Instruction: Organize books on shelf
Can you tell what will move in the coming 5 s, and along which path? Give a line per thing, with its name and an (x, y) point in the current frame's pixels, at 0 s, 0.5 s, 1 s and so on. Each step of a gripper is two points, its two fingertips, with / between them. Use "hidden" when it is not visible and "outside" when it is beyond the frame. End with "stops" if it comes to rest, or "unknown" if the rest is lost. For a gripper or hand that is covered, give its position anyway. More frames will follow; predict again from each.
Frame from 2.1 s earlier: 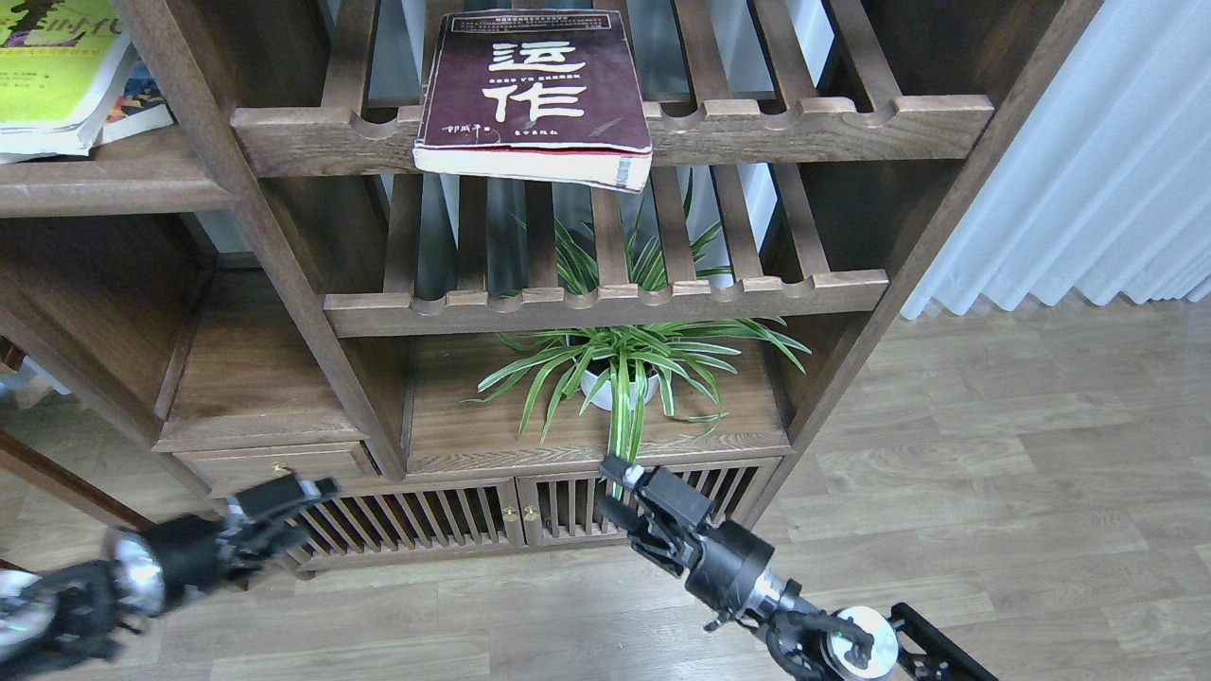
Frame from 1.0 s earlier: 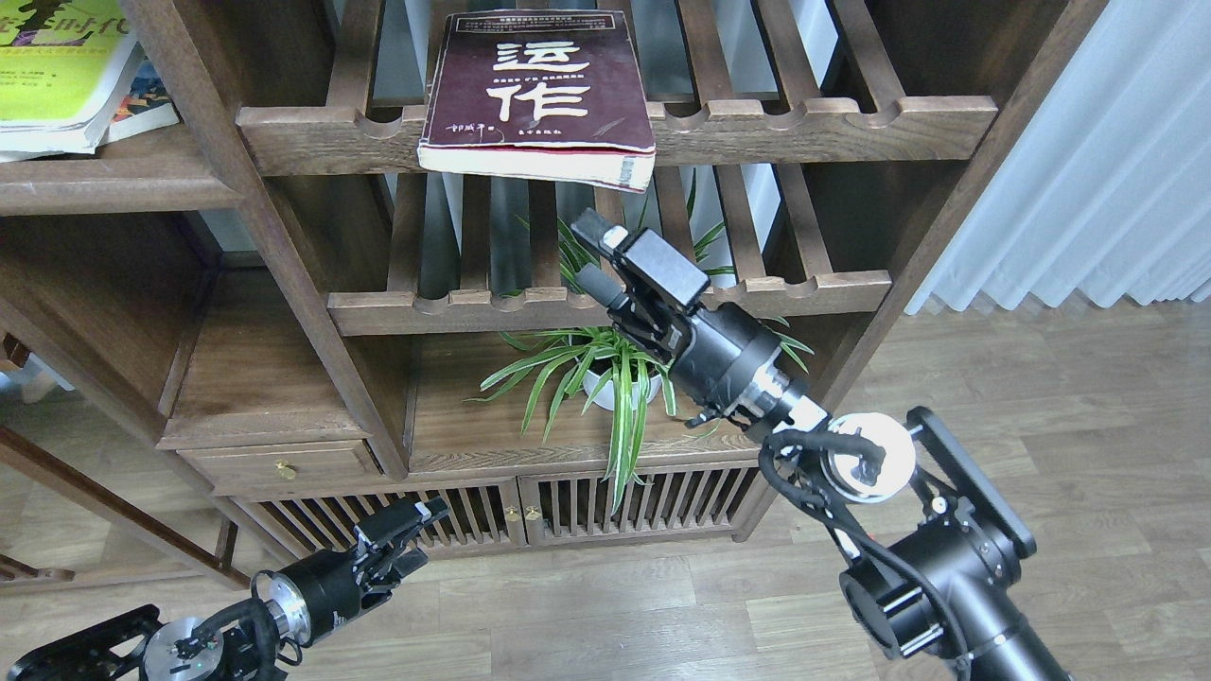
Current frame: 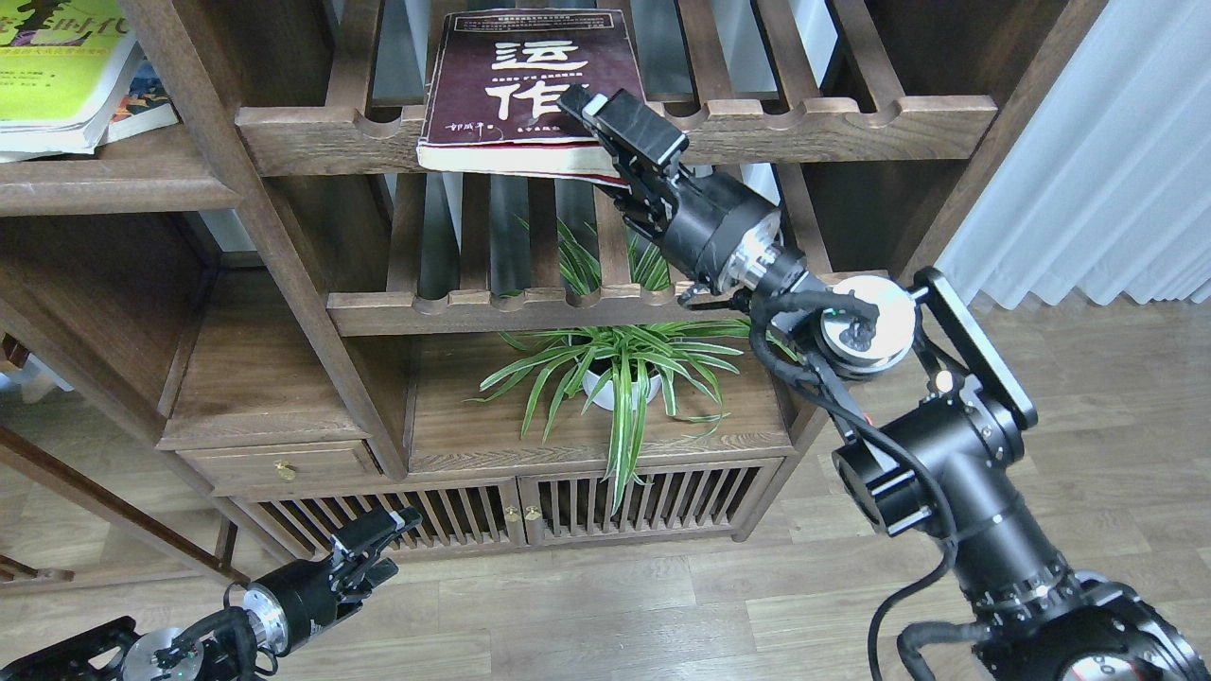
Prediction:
maroon paperback book: (536, 93) (523, 81) (502, 79) (538, 90) (614, 169) (551, 242) (543, 255) (530, 268) (539, 254) (561, 279) (514, 315)
robot's left gripper: (395, 519)/(441, 573) (392, 521)/(438, 575) (381, 533)/(427, 587) (381, 526)/(428, 578) (429, 480)/(479, 532) (414, 423)/(466, 481) (383, 346)/(439, 416) (364, 245)/(428, 321) (476, 224)/(542, 302) (554, 255)/(554, 256) (517, 320)/(518, 320)
robot's right gripper: (616, 96)/(545, 169) (575, 85)/(538, 126) (512, 115)/(512, 116) (593, 129)/(593, 129) (655, 233)/(655, 233) (599, 340)/(599, 340) (584, 365)/(584, 365) (577, 373)/(577, 373) (554, 373)/(554, 374) (528, 377)/(527, 378) (529, 371)/(521, 381)

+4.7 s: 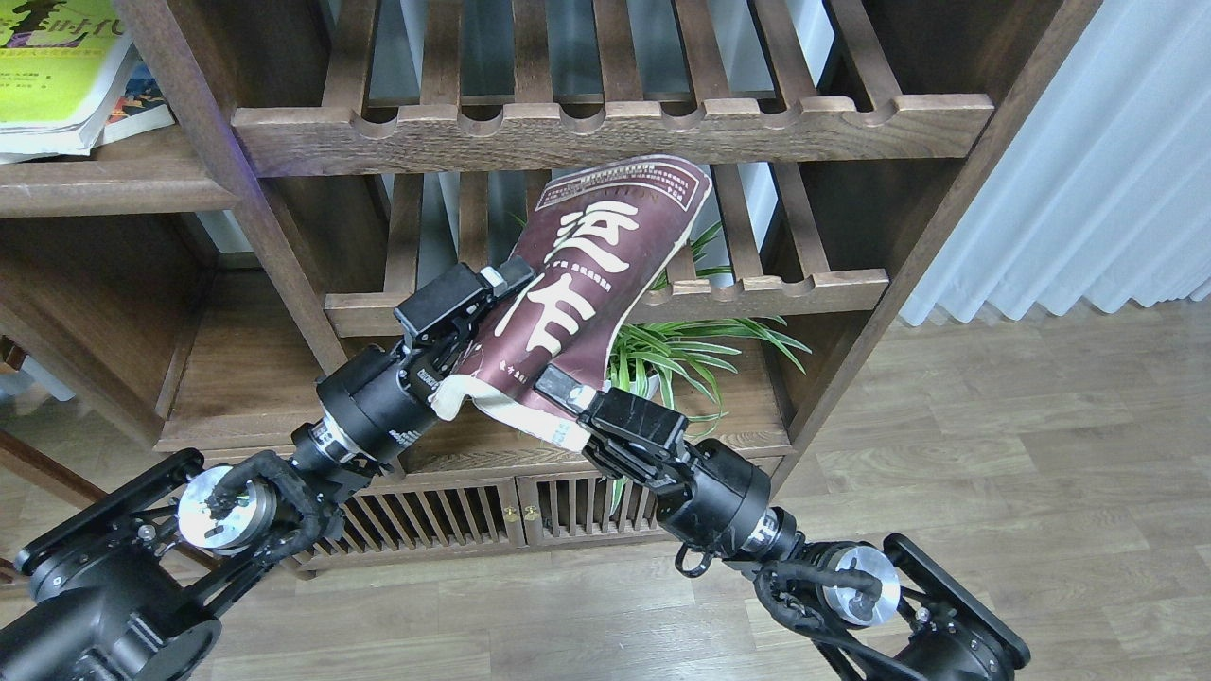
maroon paperback book: (575, 299) (462, 329) (348, 359) (265, 374) (159, 302) (79, 191) hidden (11, 68) (35, 55) (73, 52) (110, 66)
robot's left gripper: (569, 292)/(569, 292) (416, 298)/(416, 298) (309, 342)/(309, 342) (232, 371)/(233, 373) (101, 259)/(102, 262) outside outside outside outside outside outside
robot's right gripper: (527, 375)/(525, 379) (542, 355)/(505, 405) (543, 411)/(493, 498) (542, 420)/(494, 507) (548, 423)/(502, 507) (552, 417)/(507, 500) (553, 412)/(507, 495) (556, 410)/(510, 493) (556, 416)/(510, 500) stops

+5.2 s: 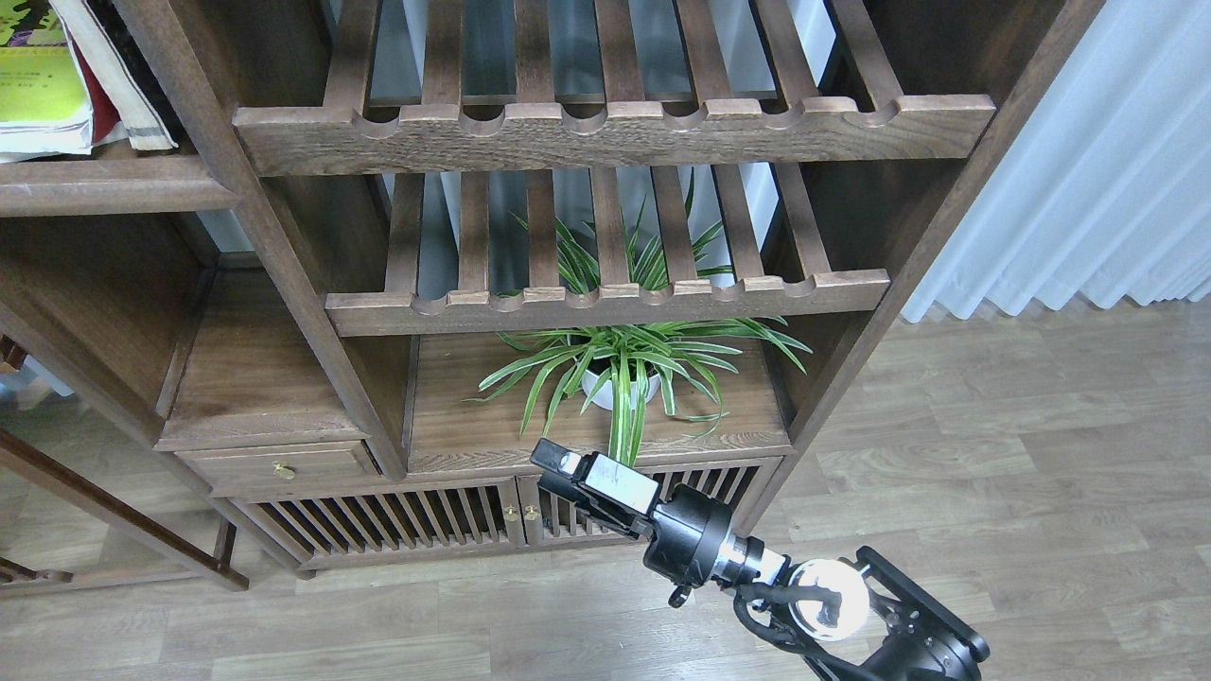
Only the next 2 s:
robot's left gripper: outside outside outside (5, 385)/(36, 477) (300, 450)/(344, 512)
robot's right gripper: (559, 422)/(514, 505) (561, 429)/(516, 511) (558, 437)/(514, 520) (575, 453)/(531, 531) (605, 418)/(558, 488)

